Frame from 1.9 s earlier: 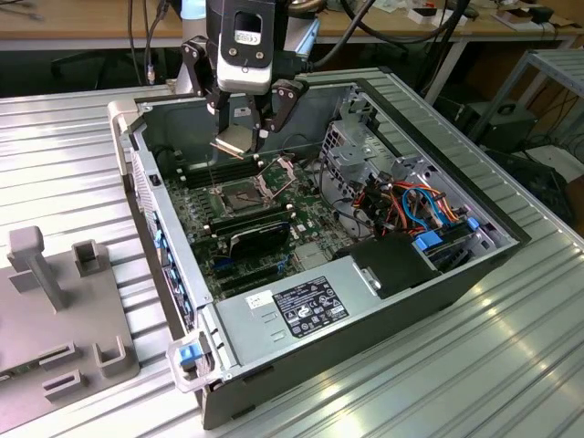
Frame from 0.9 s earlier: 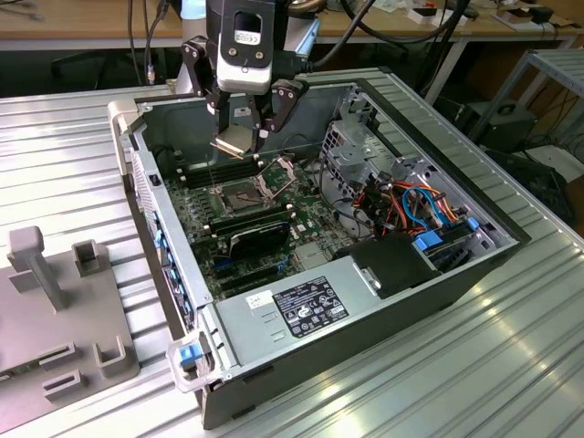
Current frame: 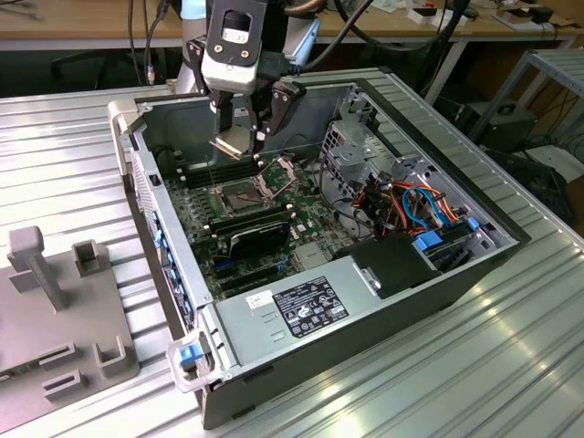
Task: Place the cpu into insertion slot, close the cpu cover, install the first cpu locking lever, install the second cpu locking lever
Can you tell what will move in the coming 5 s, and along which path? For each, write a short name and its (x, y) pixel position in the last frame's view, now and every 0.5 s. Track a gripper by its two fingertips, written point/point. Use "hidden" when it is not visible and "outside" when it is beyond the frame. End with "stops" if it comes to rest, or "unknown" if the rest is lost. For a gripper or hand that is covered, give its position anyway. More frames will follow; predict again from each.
gripper: (254, 152)/(226, 134) (256, 151)/(230, 132) (256, 152)/(232, 133) (255, 154)/(233, 133) (255, 154)/(234, 133) (254, 156)/(235, 134) stops

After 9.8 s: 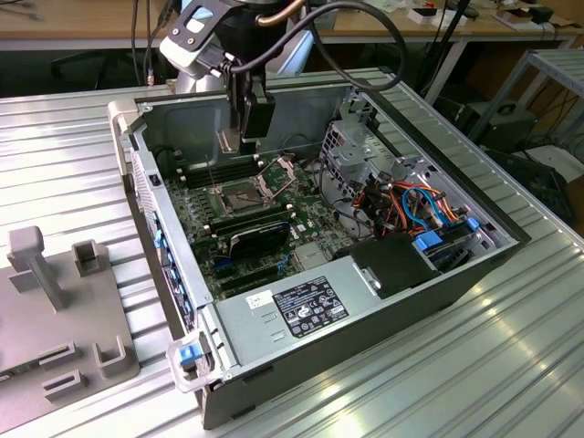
square silver CPU chip: (237, 141) (237, 141) (237, 142) (237, 143) (237, 144) (238, 144) (238, 144) (238, 144) (238, 145) (237, 147) (237, 152)
gripper: (246, 153)/(238, 131) (246, 154)/(238, 132) (246, 156)/(238, 134) (246, 156)/(238, 134) (247, 157)/(238, 135) (248, 157)/(237, 135) (249, 157)/(237, 135) (249, 157)/(237, 135) (249, 157)/(237, 135) (248, 159)/(237, 137) (247, 165)/(237, 143)

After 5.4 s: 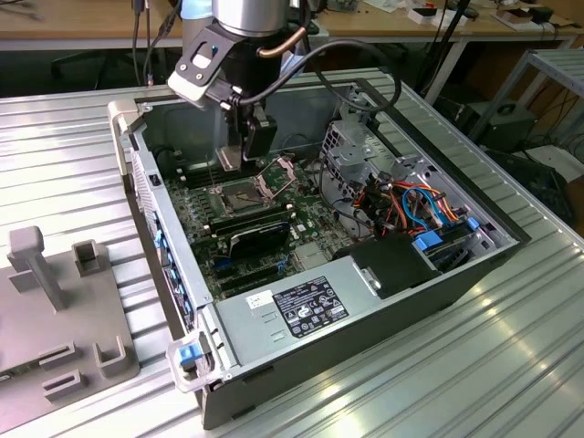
square silver CPU chip: (236, 157) (238, 160) (240, 163) (242, 165) stops
gripper: (247, 169)/(236, 148) (246, 172)/(236, 151) (252, 178)/(241, 157) stops

